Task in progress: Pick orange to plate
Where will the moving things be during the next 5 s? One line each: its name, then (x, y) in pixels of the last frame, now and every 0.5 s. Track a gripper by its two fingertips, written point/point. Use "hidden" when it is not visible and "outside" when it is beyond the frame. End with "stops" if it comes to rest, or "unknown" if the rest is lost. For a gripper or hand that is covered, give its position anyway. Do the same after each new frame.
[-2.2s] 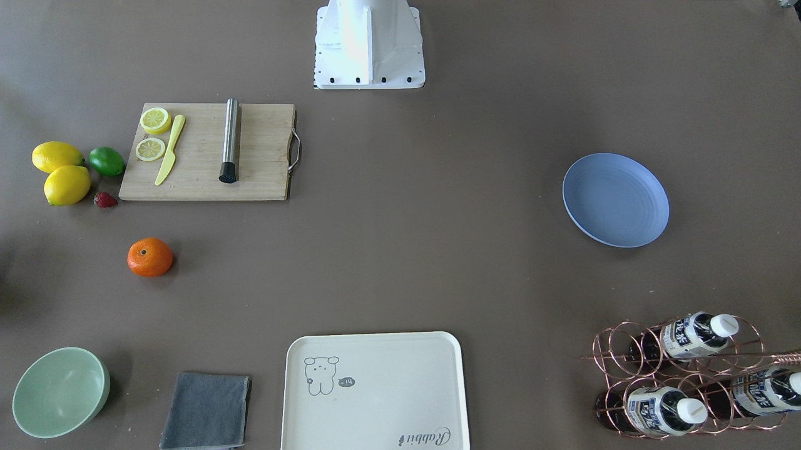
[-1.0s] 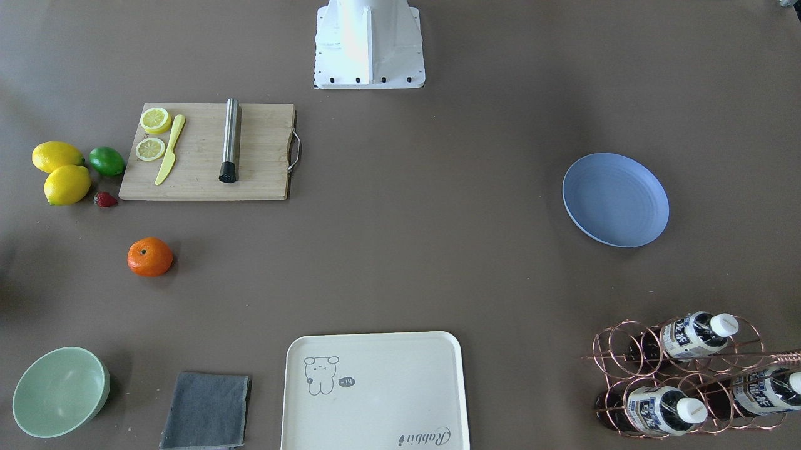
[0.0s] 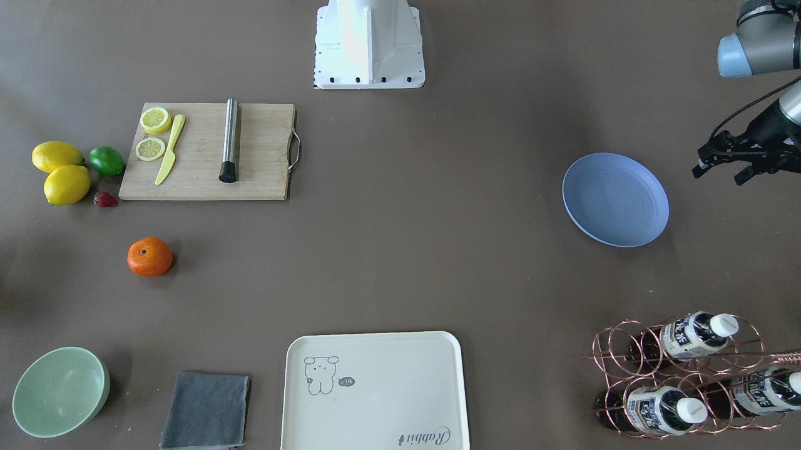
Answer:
blue plate: (616, 200) (616, 200) (608, 197) (596, 192) (573, 188) (507, 185) (440, 182) (397, 181) (387, 181) stops
orange: (150, 257) (150, 257) (150, 257) (150, 257) (150, 257) (150, 257) (150, 257) (151, 257) (161, 253) (186, 242) (210, 231)
robot's left gripper: (726, 182)/(686, 176) (692, 195)/(659, 189) (678, 200)/(659, 195) (661, 194)/(659, 194) (630, 191)/(629, 190) (555, 184)/(554, 184) (479, 172)/(477, 172) (446, 169)/(445, 169) (434, 167)/(433, 167) (433, 167)/(430, 167) (448, 169)/(421, 170)
robot's right gripper: outside outside outside outside (4, 200)/outside (114, 218)/(65, 228) (159, 236)/(115, 246) (172, 249)/(130, 259) (176, 253)/(138, 263) (181, 251)/(142, 261) (242, 220)/(203, 230)

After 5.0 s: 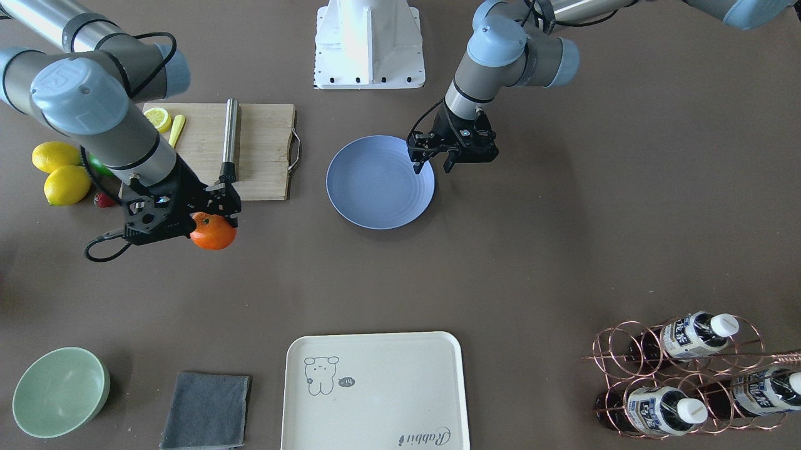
orange: (213, 230) (318, 185) (355, 176) (377, 171) stops
robot's left gripper: (451, 171)/(423, 172) (533, 209)/(500, 208) (628, 224)/(587, 220) (641, 223)/(597, 219) (641, 222)/(597, 219) (674, 221)/(629, 217) (800, 209)/(746, 202) outside outside outside outside
robot's right gripper: (252, 216)/(212, 225) (343, 180)/(306, 186) (389, 168)/(355, 173) (394, 169)/(361, 174) (397, 169)/(358, 175) (365, 183)/(318, 188) (183, 208)/(125, 220) outside outside outside outside

